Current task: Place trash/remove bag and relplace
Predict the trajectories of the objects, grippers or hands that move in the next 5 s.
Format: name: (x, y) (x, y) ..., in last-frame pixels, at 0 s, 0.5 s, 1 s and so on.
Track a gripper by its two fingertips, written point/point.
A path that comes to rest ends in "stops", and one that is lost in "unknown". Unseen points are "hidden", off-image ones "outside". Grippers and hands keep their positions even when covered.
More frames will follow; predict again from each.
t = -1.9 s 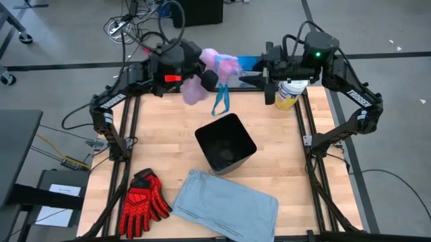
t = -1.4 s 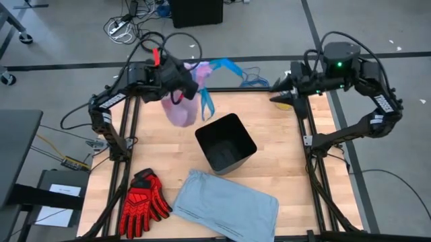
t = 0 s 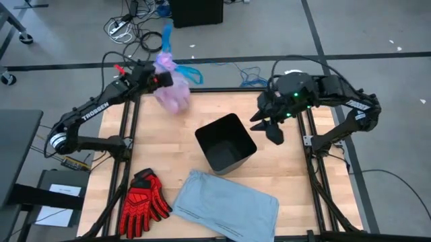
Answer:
pink trash bag with blue drawstrings: (172, 87) (166, 97) (161, 106) (158, 104) (154, 104) stops
robot's left gripper: (163, 79)/(163, 79) (145, 111)/(145, 111) (141, 108)/(145, 109) (130, 107)/(142, 113) (124, 87)/(140, 92) (145, 73)/(157, 78) (169, 113)/(179, 121) (197, 162)/(204, 170) (196, 205)/(198, 218) (191, 211)/(188, 227) (195, 205)/(194, 216)
robot's right gripper: (250, 129)/(250, 122) (244, 123)/(245, 115) (242, 114)/(243, 107) (243, 114)/(245, 108) (245, 116)/(247, 109) (260, 117)/(262, 110) (288, 112)/(290, 105) (284, 139)/(284, 134) (257, 159)/(257, 156) (245, 191)/(246, 187) (239, 204)/(241, 201)

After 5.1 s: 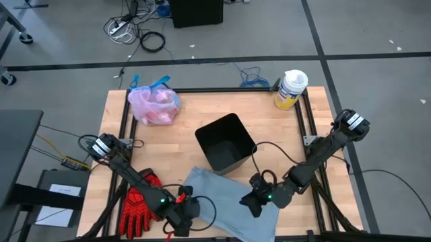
light blue trash bag: (229, 206) (230, 206) (230, 206) (231, 206) (231, 203) (228, 197) (229, 184) (231, 158) (229, 154) (227, 156) (228, 159)
robot's left gripper: (196, 207)/(195, 216) (197, 215)/(197, 217) (200, 213)/(198, 222) (202, 211)/(202, 212) (214, 205)/(214, 205) (227, 183)/(227, 183) (227, 149)/(227, 149) (212, 113)/(212, 113) (212, 123)/(212, 123) (211, 127)/(211, 127) (217, 144)/(217, 145)
robot's right gripper: (239, 204)/(241, 201) (239, 203)/(240, 201) (239, 204)/(240, 201) (240, 204)/(240, 202) (239, 209)/(240, 206) (243, 209)/(242, 206) (267, 201)/(263, 196) (265, 193)/(262, 189) (272, 138)/(272, 134) (245, 138)/(246, 126) (220, 147)/(218, 133)

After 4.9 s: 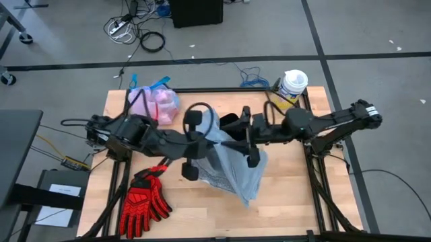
light blue trash bag: (228, 159) (228, 159) (228, 159) (233, 161) (234, 161) (235, 159) (222, 151) (217, 132) (217, 136) (217, 138) (215, 140)
robot's left gripper: (217, 143)/(217, 144) (217, 147)/(217, 147) (216, 148)/(216, 149) (209, 136)/(210, 144) (209, 135)/(209, 144) (211, 133)/(211, 134) (195, 137)/(195, 137) (185, 115)/(185, 115) (188, 112)/(188, 112) (189, 111)/(189, 111) (193, 104)/(193, 104)
robot's right gripper: (222, 142)/(221, 128) (220, 150)/(217, 137) (219, 145)/(219, 144) (233, 135)/(233, 135) (236, 133)/(236, 133) (236, 130)/(236, 130) (237, 107)/(237, 107) (249, 81)/(249, 81) (242, 83)/(245, 80) (260, 70)/(263, 67) (244, 102)/(244, 102)

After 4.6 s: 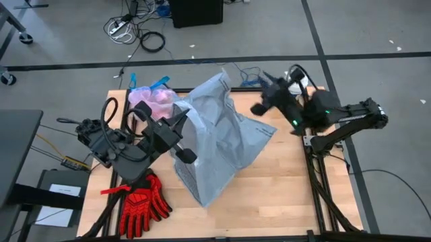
light blue trash bag: (217, 138) (215, 141) (213, 145) (216, 145) (218, 142) (219, 146) (219, 151) (220, 157) stops
robot's left gripper: (190, 110)/(190, 110) (193, 103)/(193, 103) (201, 117)/(201, 117) (207, 123)/(207, 123) (209, 127)/(210, 127) (222, 153)/(222, 153) (222, 150)/(222, 150) (221, 143)/(221, 143) (220, 133)/(220, 134) (221, 119)/(221, 119) (225, 122)/(225, 122)
robot's right gripper: (261, 72)/(265, 69) (241, 104)/(241, 104) (224, 133)/(224, 133) (227, 136)/(227, 136) (239, 114)/(239, 114) (222, 87)/(222, 87) (225, 133)/(225, 133) (230, 146)/(230, 146) (232, 138)/(232, 134) (225, 134)/(226, 129) (221, 152)/(221, 148)

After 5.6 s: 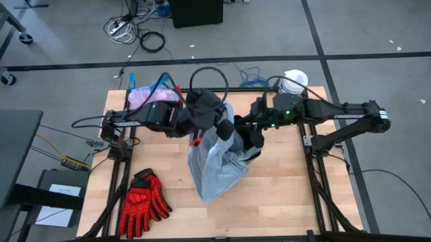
light blue trash bag: (217, 154) (214, 147) (212, 141) (211, 140) (213, 140) (213, 140) (213, 139) (213, 139) (213, 139) (213, 141) (213, 143)
robot's left gripper: (227, 106)/(227, 106) (226, 94)/(226, 94) (226, 93)/(226, 93) (219, 95)/(219, 95) (225, 99)/(225, 99) (229, 98)/(229, 98) (232, 99)/(232, 99) (229, 100)/(229, 100) (229, 100)/(229, 100) (237, 108)/(237, 108) (237, 117)/(237, 117)
robot's right gripper: (236, 128)/(237, 123) (244, 161)/(242, 156) (228, 151)/(228, 149) (229, 160)/(229, 158) (236, 137)/(236, 132) (224, 122)/(228, 110) (226, 111)/(231, 104) (234, 113)/(234, 113) (246, 112)/(246, 112) (239, 120)/(241, 117) (244, 116)/(244, 115)

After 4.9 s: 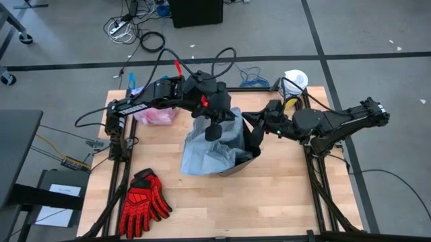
light blue trash bag: (213, 143) (213, 143) (213, 142) (213, 140) (213, 140) (212, 140) (212, 139) (212, 137) (213, 134) (213, 135) (212, 137)
robot's left gripper: (237, 118)/(237, 119) (239, 118)/(239, 118) (242, 117)/(242, 117) (242, 106)/(242, 106) (242, 105)/(242, 106) (247, 104)/(247, 104) (247, 100)/(247, 101) (246, 99)/(246, 99) (231, 93)/(231, 93) (207, 95)/(207, 95) (214, 104)/(214, 104)
robot's right gripper: (241, 113)/(242, 113) (254, 123)/(254, 123) (256, 123)/(256, 122) (246, 124)/(251, 117) (244, 133)/(246, 119) (240, 130)/(239, 116) (230, 123)/(228, 112) (229, 109)/(229, 106) (242, 112)/(242, 112) (259, 126)/(259, 126) (238, 122)/(239, 120)

